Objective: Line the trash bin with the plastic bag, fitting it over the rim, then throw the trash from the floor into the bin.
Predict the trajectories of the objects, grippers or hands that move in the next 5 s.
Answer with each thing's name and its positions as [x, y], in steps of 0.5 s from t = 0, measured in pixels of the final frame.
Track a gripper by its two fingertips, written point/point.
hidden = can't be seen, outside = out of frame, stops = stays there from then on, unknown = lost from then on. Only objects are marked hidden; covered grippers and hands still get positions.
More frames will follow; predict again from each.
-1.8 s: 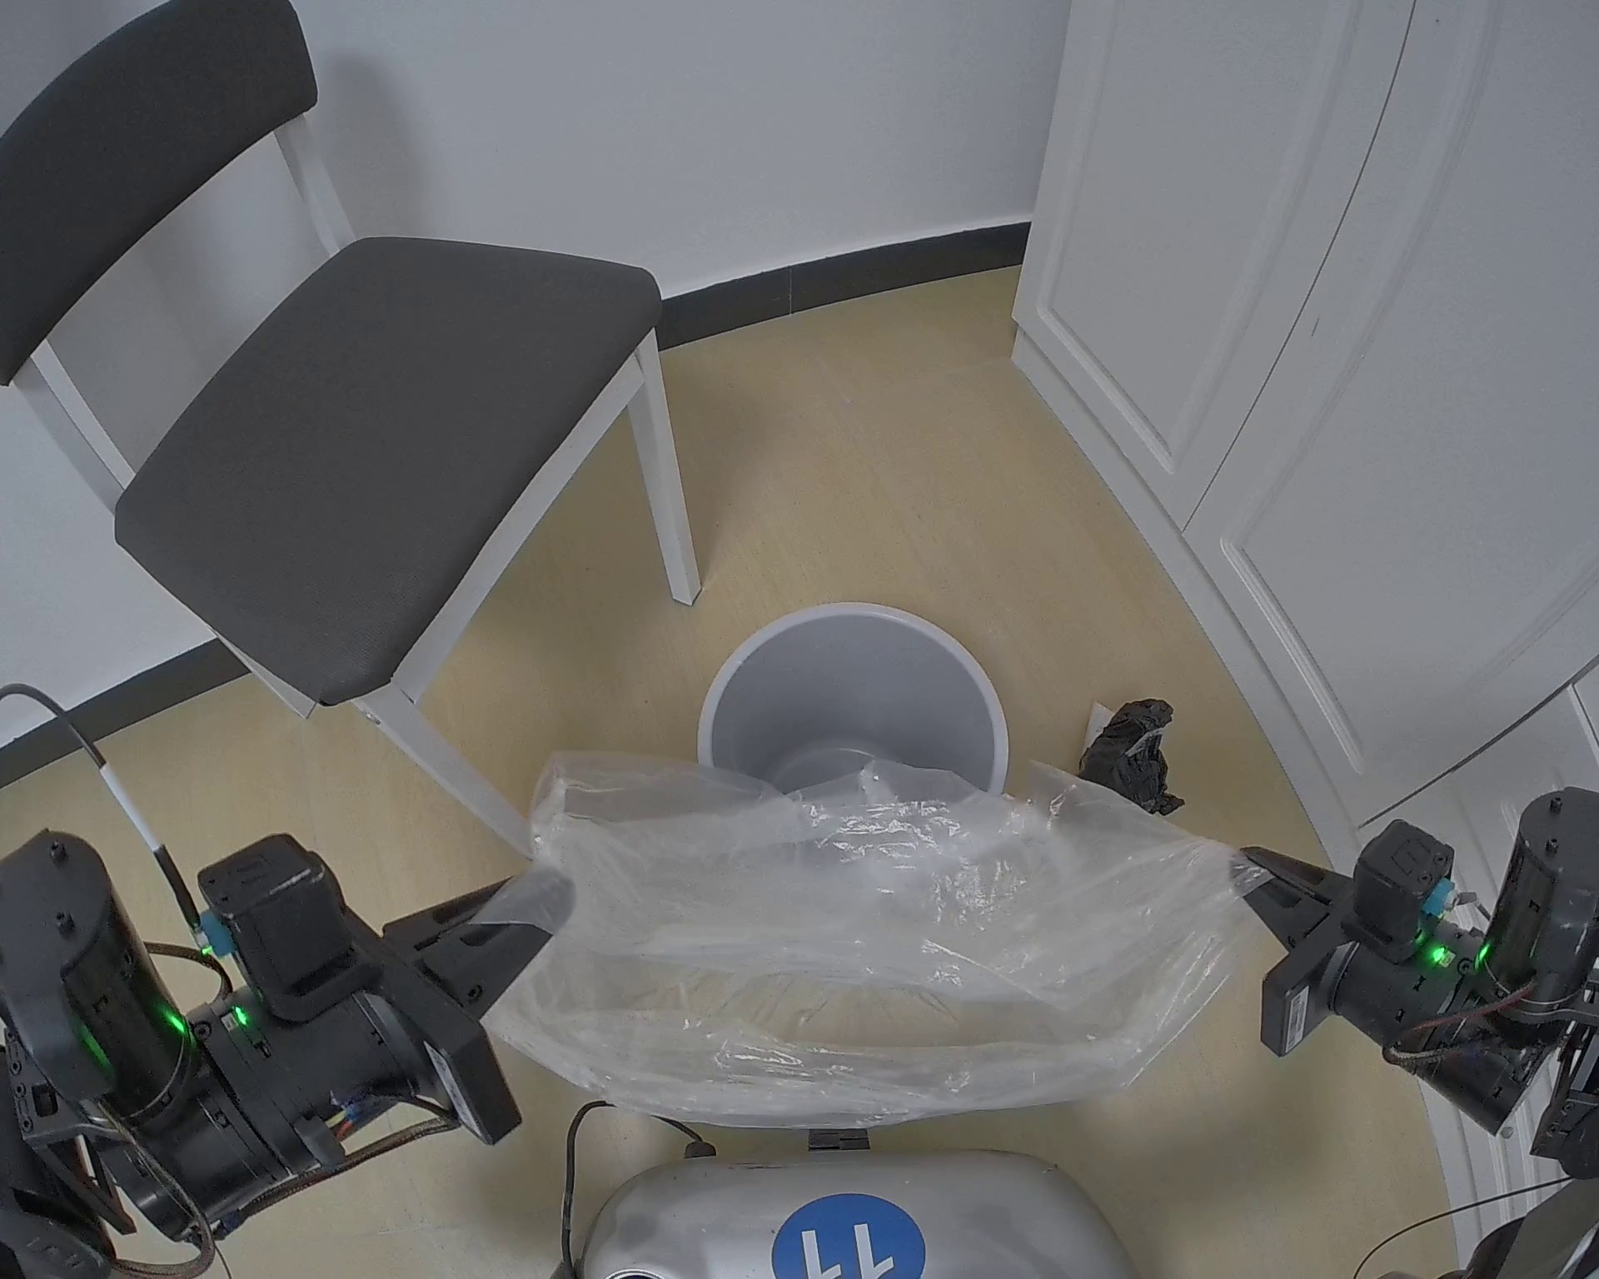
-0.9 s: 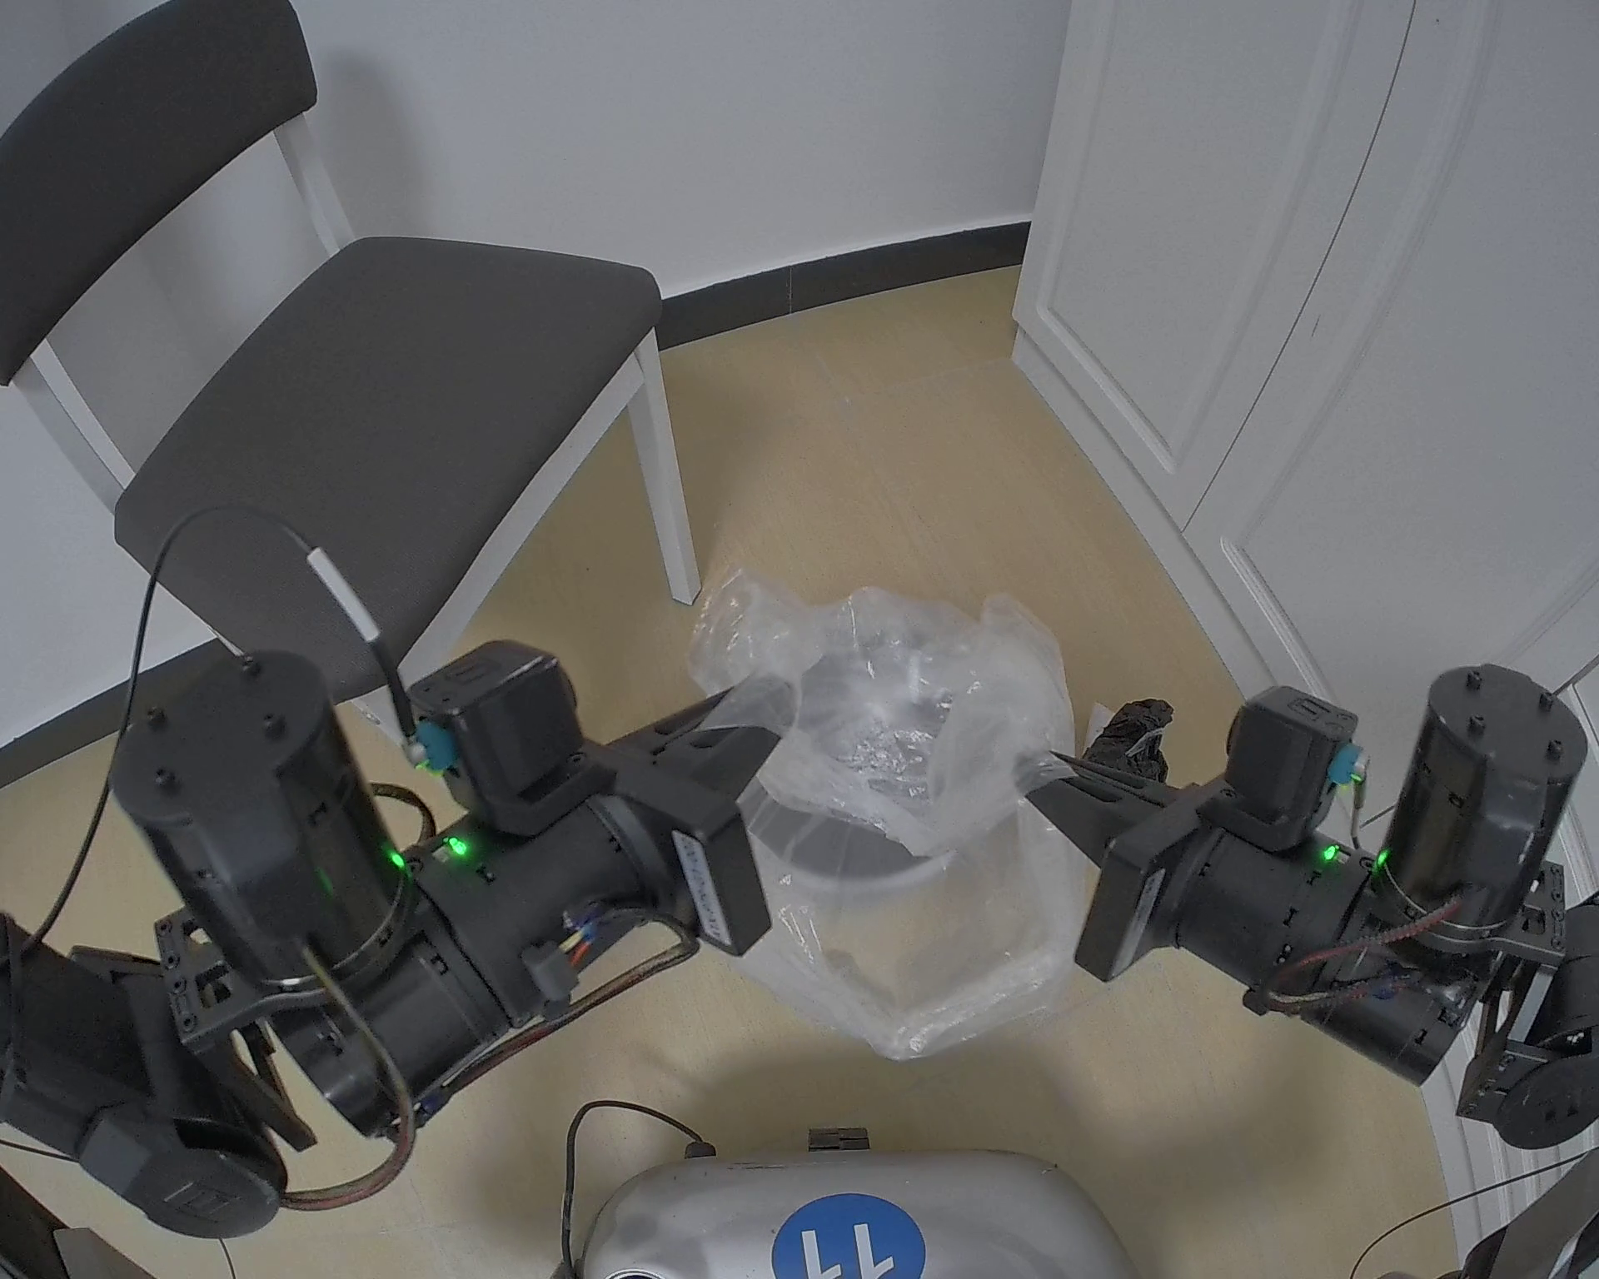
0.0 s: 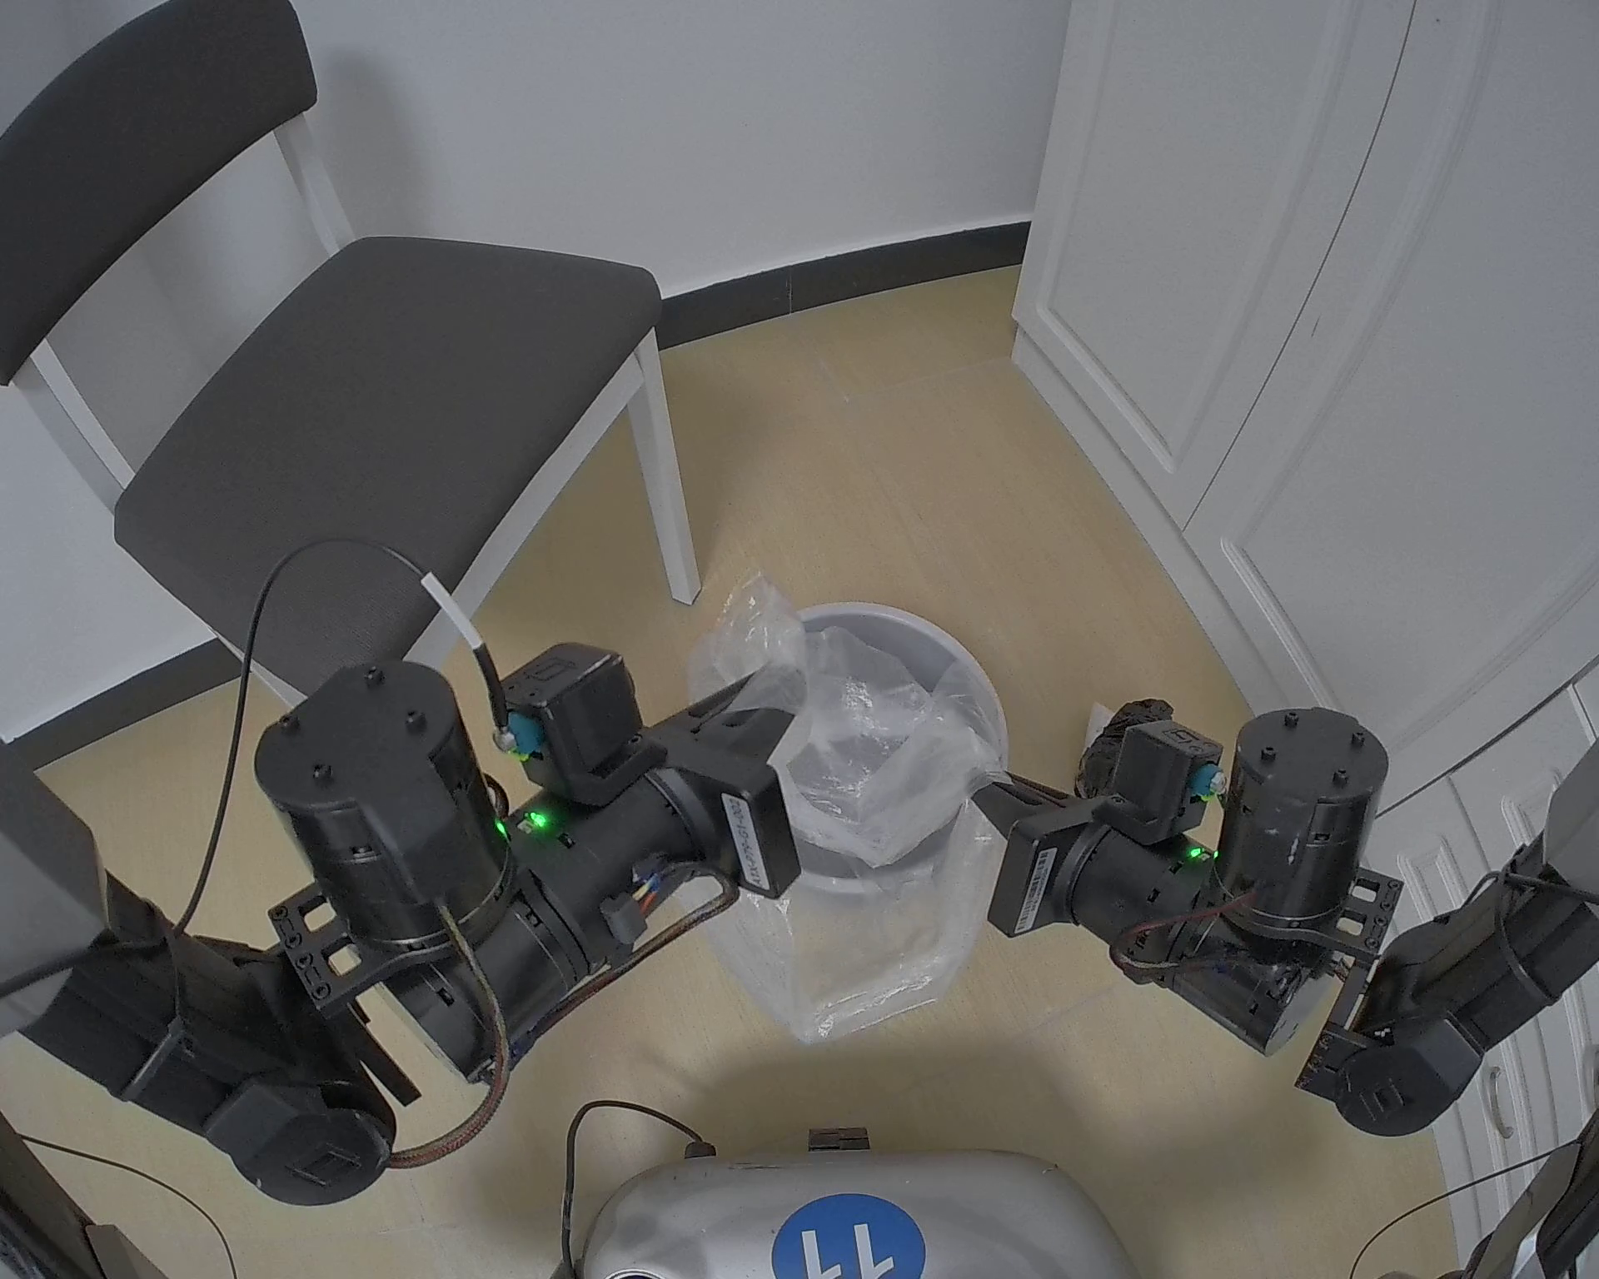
clear plastic bag: [847, 809] [867, 793] [864, 783] [848, 776] [831, 770] [830, 779] [839, 794] [861, 795] [884, 786] [871, 774] [868, 772]
robot's left gripper: [787, 684]/[797, 686] [833, 635]/[843, 637] [820, 644]/[828, 646] [789, 624]/[798, 625] [772, 603]/[780, 604] [791, 636]/[800, 637] [798, 669]/[805, 670] [899, 709]/[906, 710] [922, 664]/[929, 665] [887, 616]/[893, 615] [814, 605]/[820, 603]
robot's right gripper: [975, 781]/[982, 779] [1003, 775]/[1010, 774] [994, 766]/[999, 766] [950, 726]/[956, 728] [912, 743]/[917, 744] [929, 755]/[934, 756] [964, 739]/[969, 741] [984, 738]/[989, 739] [993, 729]/[998, 729] [1007, 713]/[1013, 714] [1038, 710]/[1043, 710]

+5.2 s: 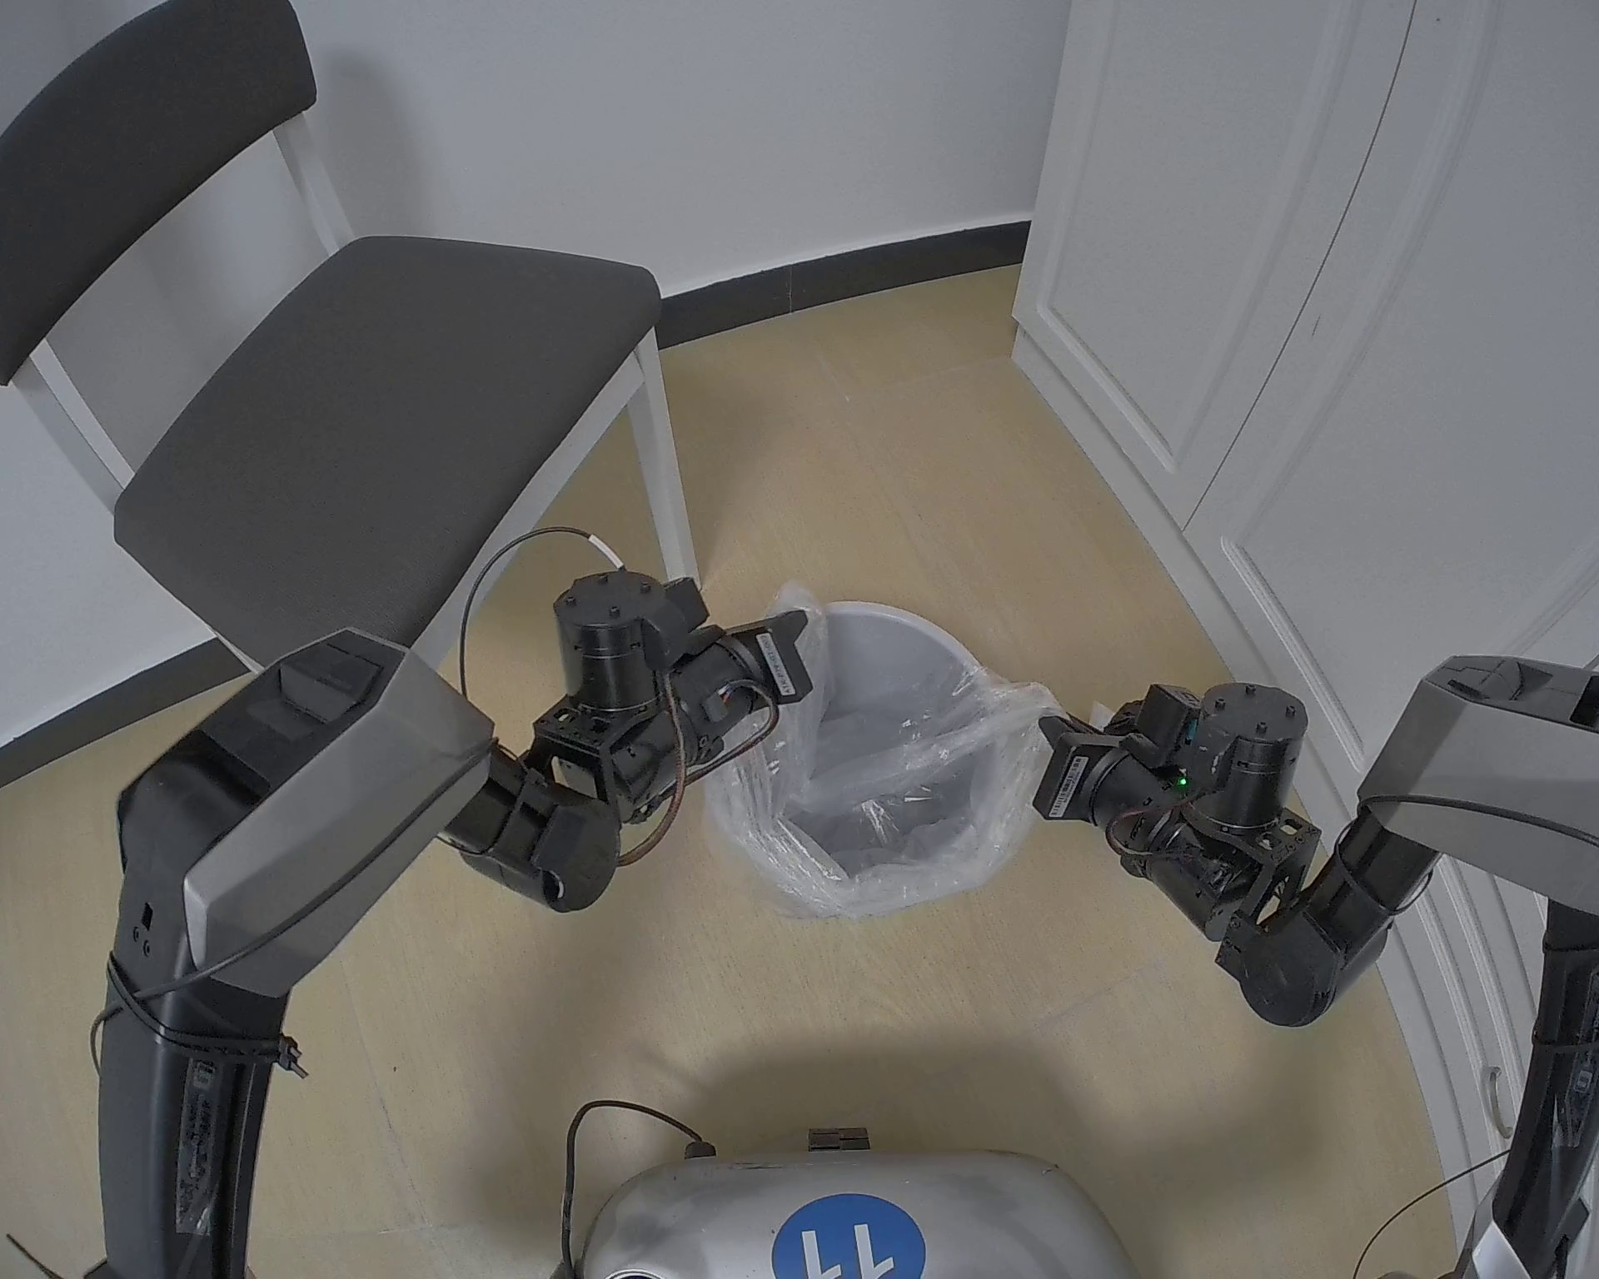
clear plastic bag: [864, 772] [875, 747] [875, 744] [870, 768] [871, 788] [868, 796] [837, 757] [842, 732] [852, 724] [849, 749] [853, 729]
robot's left gripper: [795, 623]/[801, 622] [795, 581]/[801, 580] [780, 582]/[785, 580] [702, 615]/[708, 614] [664, 666]/[670, 666] [662, 672]/[668, 671] [657, 622]/[663, 621] [666, 578]/[672, 576] [688, 581]/[694, 579] [705, 630]/[711, 629] [699, 603]/[705, 601]
robot's right gripper: [1046, 717]/[1052, 717] [1068, 671]/[1073, 672] [1068, 687]/[1073, 688] [1101, 727]/[1106, 727] [1125, 762]/[1131, 761] [1126, 782]/[1132, 781] [1054, 713]/[1059, 713] [1049, 642]/[1055, 643] [1053, 624]/[1059, 625] [1025, 683]/[1030, 684] [1040, 637]/[1045, 638]

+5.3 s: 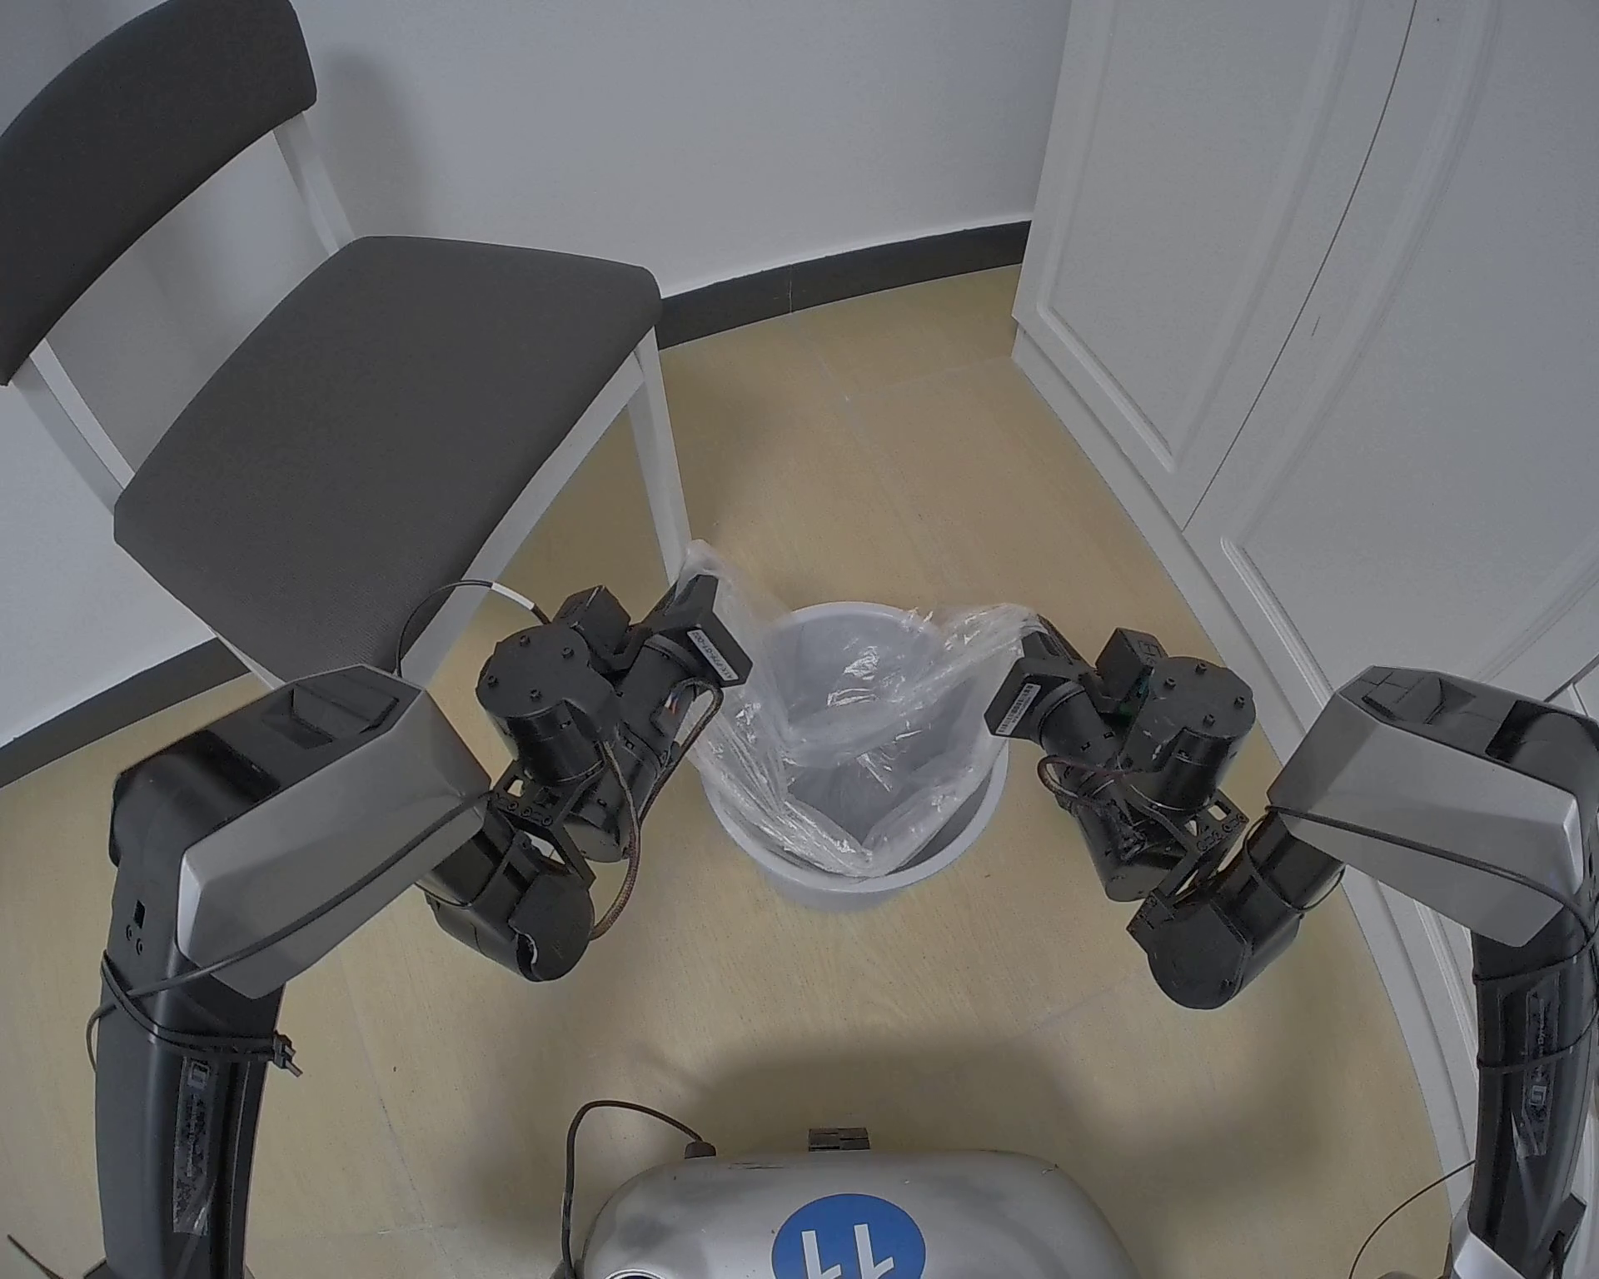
clear plastic bag: [855, 717] [864, 702] [874, 714] [869, 731] [867, 748] [877, 764] [877, 777] [879, 777] [874, 777] [874, 802] [872, 787]
robot's left gripper: [704, 577]/[710, 575] [733, 552]/[739, 551] [754, 573]/[760, 571] [737, 603]/[742, 602] [698, 667]/[704, 667] [673, 705]/[680, 705] [631, 727]/[637, 728] [605, 714]/[611, 714] [596, 732]/[602, 733] [605, 768]/[612, 769] [618, 728]/[624, 729]
robot's right gripper: [1029, 624]/[1035, 625] [1046, 606]/[1052, 607] [1044, 622]/[1049, 623] [1033, 647]/[1039, 648] [1063, 676]/[1068, 676] [1112, 717]/[1117, 716] [1142, 768]/[1148, 767] [1168, 775]/[1174, 773] [1169, 808]/[1174, 806] [1169, 846]/[1174, 843] [1155, 816]/[1160, 813]

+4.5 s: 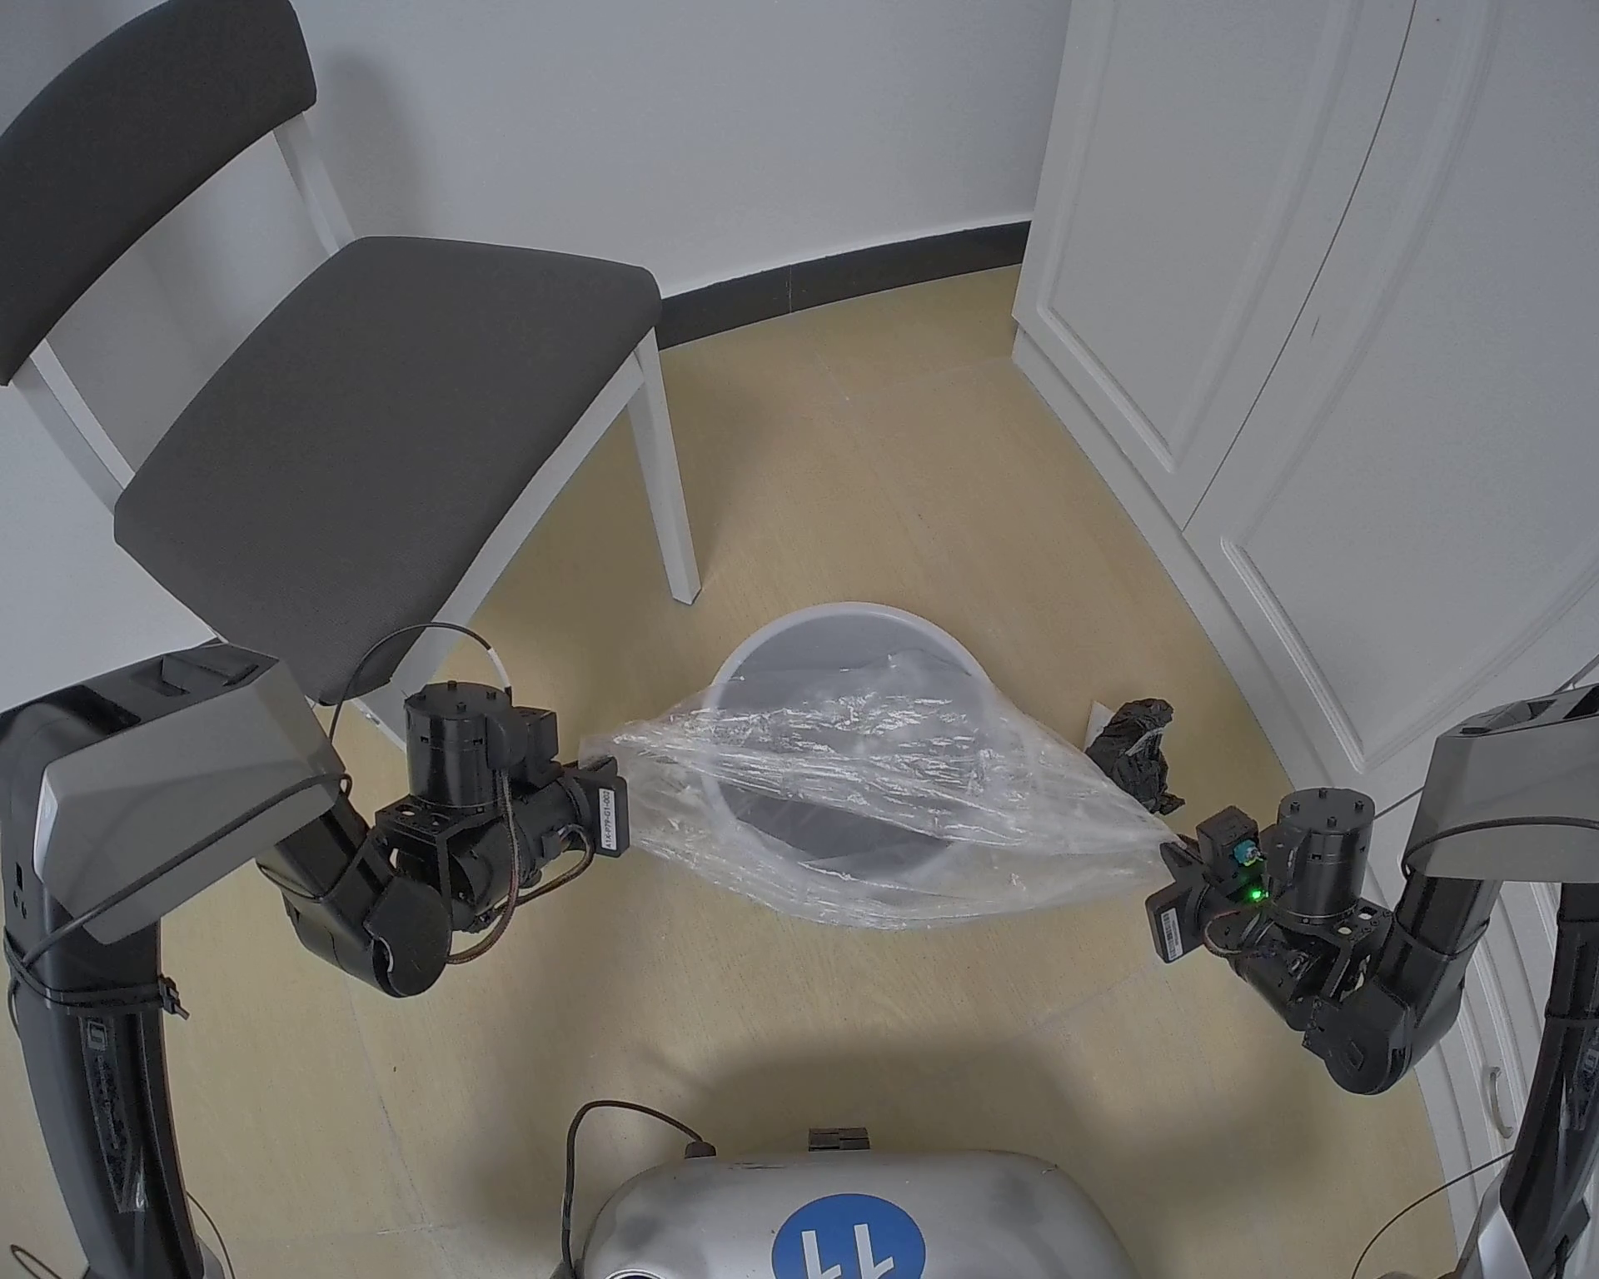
clear plastic bag: [874, 802] [872, 787] [877, 762] [877, 807] [878, 819] [871, 809] [859, 774] [855, 758] [855, 738] [844, 737] [836, 739]
robot's left gripper: [605, 768]/[612, 769] [618, 728]/[624, 729] [608, 693]/[615, 693] [596, 783]/[602, 785] [593, 806]/[599, 809] [610, 812]/[616, 814] [616, 742]/[623, 743] [596, 710]/[602, 711] [563, 652]/[570, 652] [592, 675]/[599, 675] [579, 630]/[585, 629]
robot's right gripper: [1169, 846]/[1174, 843] [1155, 816]/[1160, 813] [1162, 787]/[1168, 785] [1179, 851]/[1185, 847] [1186, 876]/[1191, 872] [1168, 845]/[1174, 841] [1107, 799]/[1113, 797] [1130, 759]/[1136, 757] [1155, 720]/[1160, 719] [1137, 719]/[1142, 718] [1063, 667]/[1069, 667]

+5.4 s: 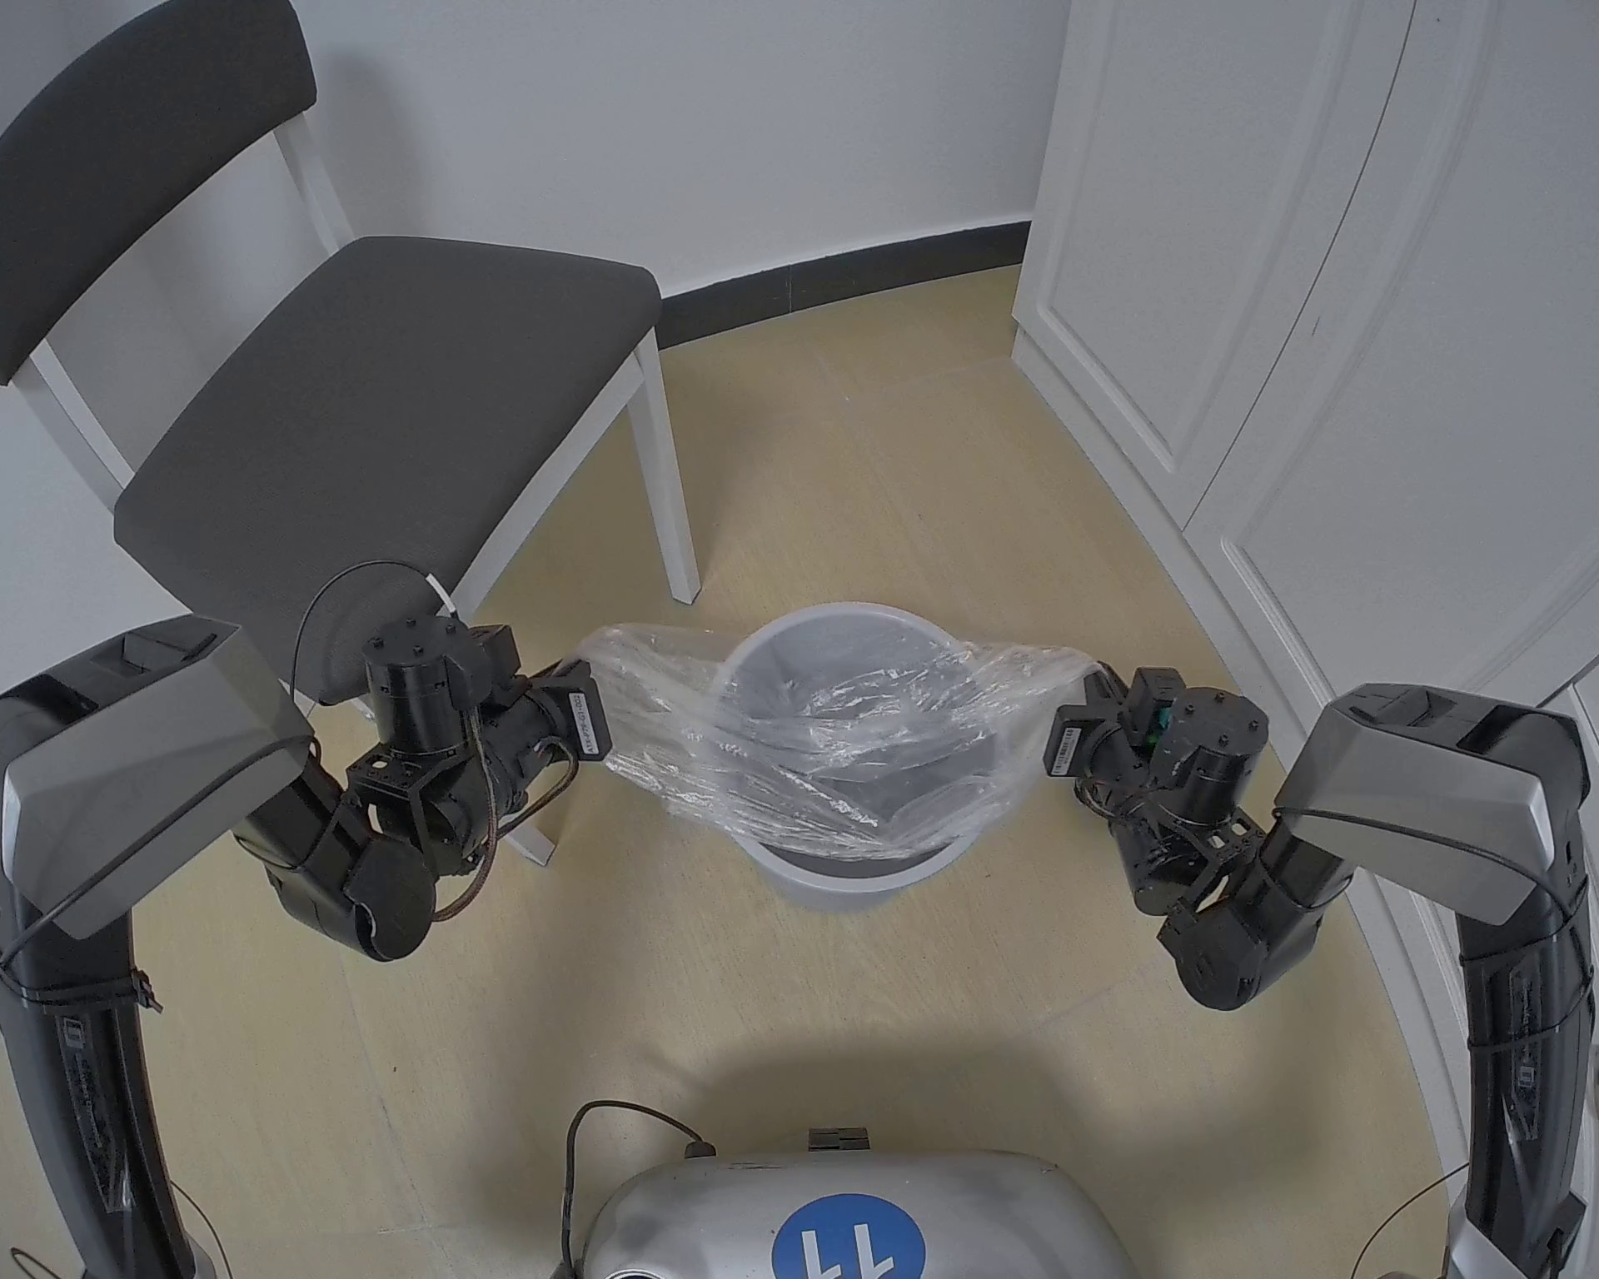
clear plastic bag: [835, 737] [847, 797] [842, 802] [847, 807] [849, 814] [851, 821] [852, 820] [852, 786] [852, 772] [852, 779] [852, 790]
robot's left gripper: [578, 669]/[585, 669] [572, 802]/[578, 803] [583, 785]/[589, 787] [623, 827]/[630, 829] [583, 819]/[589, 822] [562, 789]/[568, 791] [608, 840]/[614, 843] [597, 759]/[603, 761] [593, 707]/[599, 708] [611, 753]/[617, 754] [612, 756]/[618, 757]
robot's right gripper: [1092, 671]/[1098, 671] [1143, 758]/[1148, 756] [1129, 767]/[1135, 765] [1092, 800]/[1098, 799] [1119, 832]/[1125, 830] [1143, 836]/[1149, 834] [1115, 849]/[1120, 846] [1119, 802]/[1125, 800] [1122, 764]/[1128, 763] [1120, 792]/[1140, 785] [1036, 826]/[1132, 795]

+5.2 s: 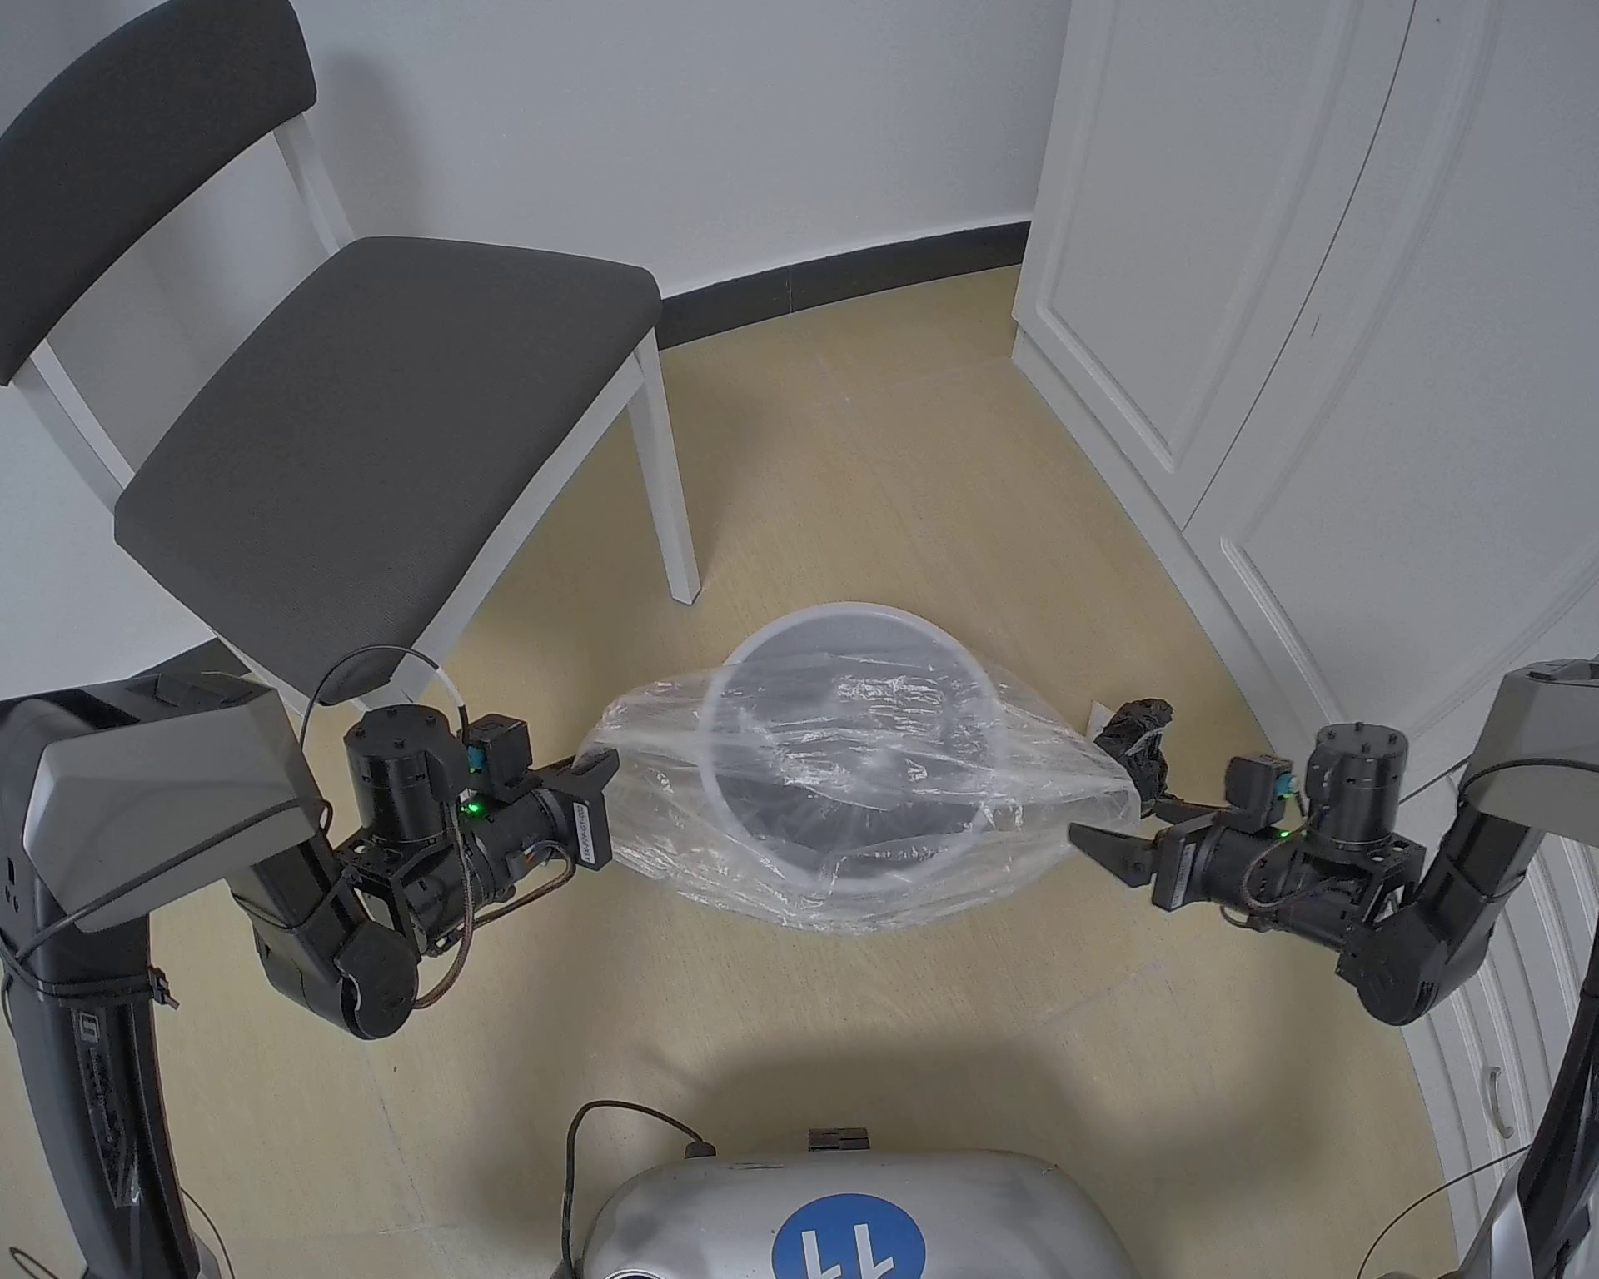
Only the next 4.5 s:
clear plastic bag: [852, 794] [849, 797] [845, 799] [842, 802] [842, 802] [842, 802] [839, 774] [835, 752] [837, 722] [837, 709]
robot's left gripper: [609, 760]/[615, 762] [602, 762]/[608, 763] [565, 769]/[644, 790] [546, 770]/[654, 805] [544, 772]/[652, 807] [544, 771]/[652, 805] [538, 763]/[646, 797] [537, 751]/[646, 785] [533, 734]/[642, 766] [531, 695]/[645, 724]
robot's right gripper: [1075, 832]/[1157, 809] [1109, 764]/[1209, 757] [987, 673]/[1104, 629] [881, 768]/[973, 671] [856, 811]/[938, 711] [858, 794]/[926, 710] [908, 680]/[913, 675] [912, 621]/[918, 617] [906, 530]/[912, 527] [908, 515]/[914, 513]

